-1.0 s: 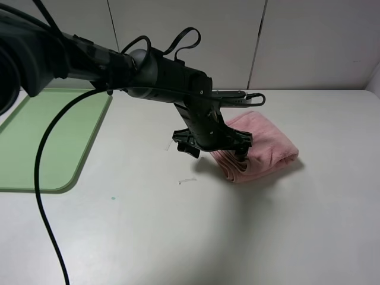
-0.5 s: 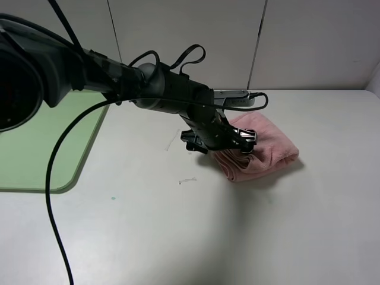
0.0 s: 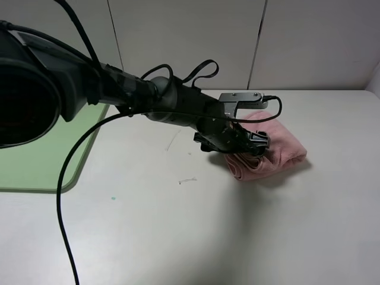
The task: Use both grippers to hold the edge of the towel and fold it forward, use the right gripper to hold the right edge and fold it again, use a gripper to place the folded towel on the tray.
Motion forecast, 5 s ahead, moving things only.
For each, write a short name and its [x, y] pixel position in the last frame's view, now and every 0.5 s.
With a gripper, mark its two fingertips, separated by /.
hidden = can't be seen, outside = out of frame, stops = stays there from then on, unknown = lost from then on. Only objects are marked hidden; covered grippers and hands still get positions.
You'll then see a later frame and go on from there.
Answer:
pink folded towel: [264, 146] [265, 148] [240, 146] [208, 144] [164, 138] [117, 129] [92, 127] [72, 124] [53, 120] [48, 125] [45, 126]
black robot gripper: [222, 155]/[259, 157] [239, 161]/[251, 162] [219, 154]/[225, 155] [188, 144]/[194, 146] [144, 134]/[150, 137] [98, 124]/[104, 127] [71, 124]/[77, 126] [50, 122]/[56, 124] [30, 121]/[36, 123] [9, 127]/[50, 120] [1, 124]/[37, 117]

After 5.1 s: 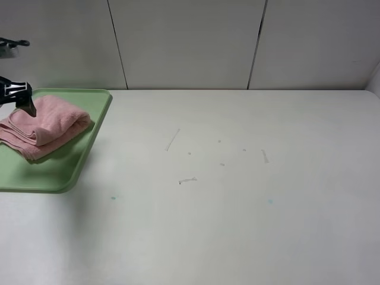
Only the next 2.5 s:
black robot gripper: [0, 123]/[34, 116] [0, 131]/[8, 123] outside outside outside outside

